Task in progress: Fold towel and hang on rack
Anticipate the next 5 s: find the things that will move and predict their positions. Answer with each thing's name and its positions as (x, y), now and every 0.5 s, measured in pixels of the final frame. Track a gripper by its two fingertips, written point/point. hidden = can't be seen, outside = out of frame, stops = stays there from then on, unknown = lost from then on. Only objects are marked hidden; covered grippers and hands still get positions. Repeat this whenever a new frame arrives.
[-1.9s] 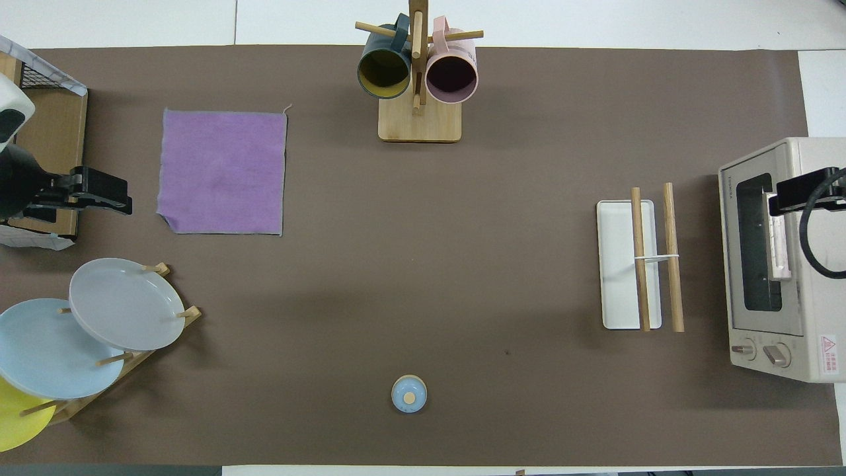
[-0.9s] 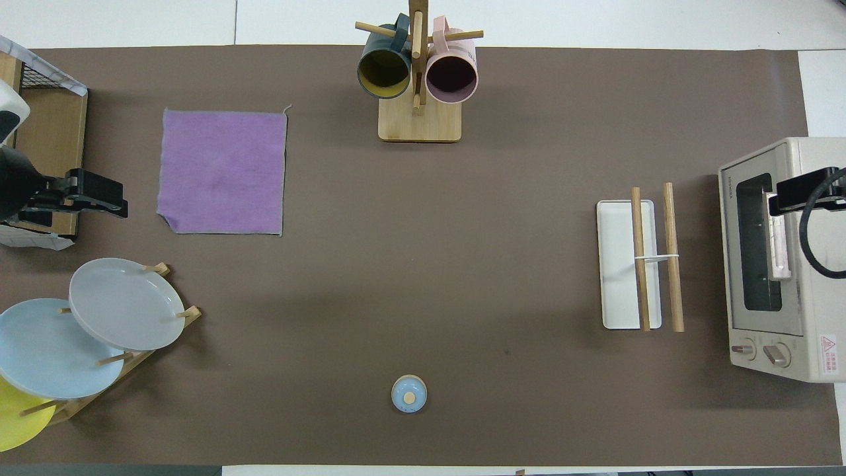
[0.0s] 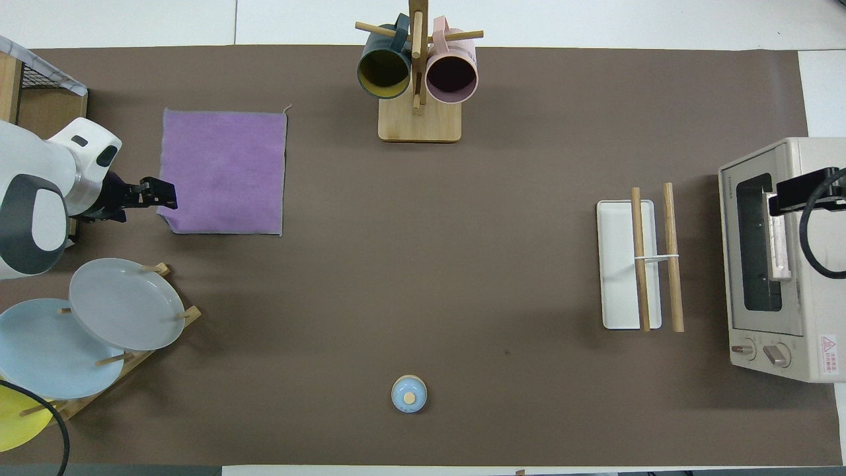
purple and grey towel: (222, 172) (222, 172) (222, 172) (222, 172) (222, 172) (226, 171) (261, 183) (274, 186) stops
robot's left gripper: (171, 202)/(123, 214) (171, 200)/(130, 216) (173, 207)/(143, 220) (167, 214)/(155, 219) (162, 216)/(161, 217) (164, 200)/(163, 200) (283, 218)/(282, 218) (300, 227)/(296, 226) (310, 217)/(268, 217) (274, 210)/(233, 218) (281, 222)/(247, 232)

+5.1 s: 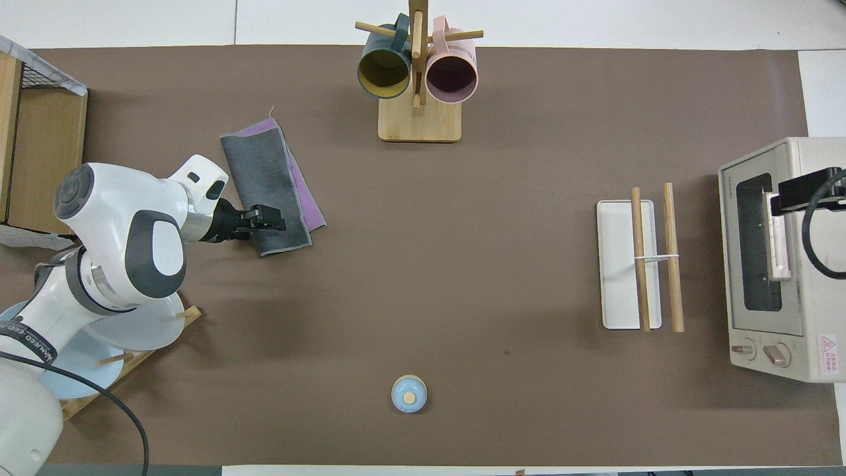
purple and grey towel: (274, 186) (274, 186) (275, 185) (275, 186) (284, 200) (331, 222) (399, 234) (448, 247) (463, 243) stops
robot's left gripper: (281, 223)/(249, 233) (278, 226)/(257, 233) (264, 229)/(263, 230) (266, 222)/(265, 223) (271, 200)/(270, 201) (318, 199)/(318, 200) (400, 205)/(400, 206) (461, 224)/(461, 225) stops
robot's right gripper: outside/(779, 207) outside/(779, 207) outside/(779, 207) outside/(779, 207) outside/(780, 208) (828, 223)/(752, 223) (706, 241)/(655, 208) (605, 235)/(588, 160) (519, 256)/(506, 183) (500, 264)/(489, 196) (468, 261)/(456, 205)

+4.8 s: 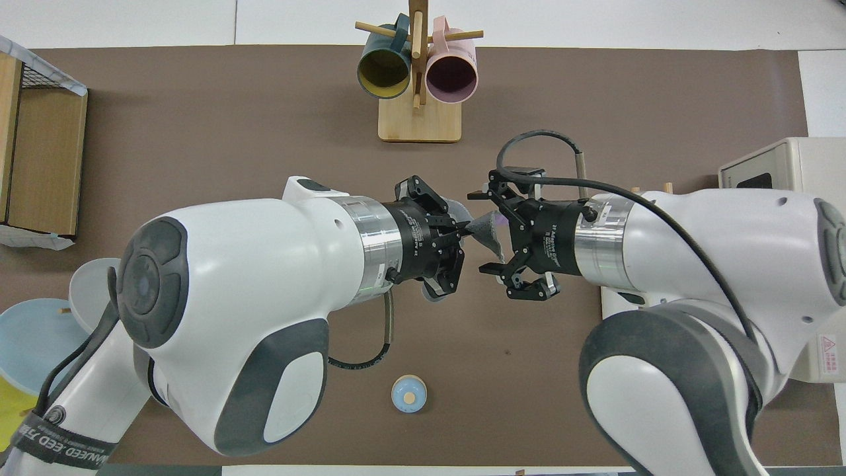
purple and grey towel: (460, 243) (461, 245) (460, 246) (532, 251) (610, 261) (667, 267) (664, 266) (648, 269) stops
robot's left gripper: (463, 226)/(464, 227) (463, 226)/(463, 227) (457, 215)/(464, 237) (433, 185)/(453, 255) (327, 148)/(333, 215) (248, 158)/(219, 211) (183, 183)/(120, 205) (131, 222)/(56, 232) (131, 227)/(56, 237) (138, 218)/(66, 227) (123, 218)/(48, 228)
robot's right gripper: (478, 265)/(467, 200) (462, 245)/(455, 219) (458, 234)/(458, 233) (524, 232)/(523, 231) (639, 256)/(637, 256) (709, 251)/(707, 250) (733, 254)/(715, 251) (762, 254)/(700, 246) (832, 248)/(757, 238) outside/(775, 223) (841, 214)/(763, 207)

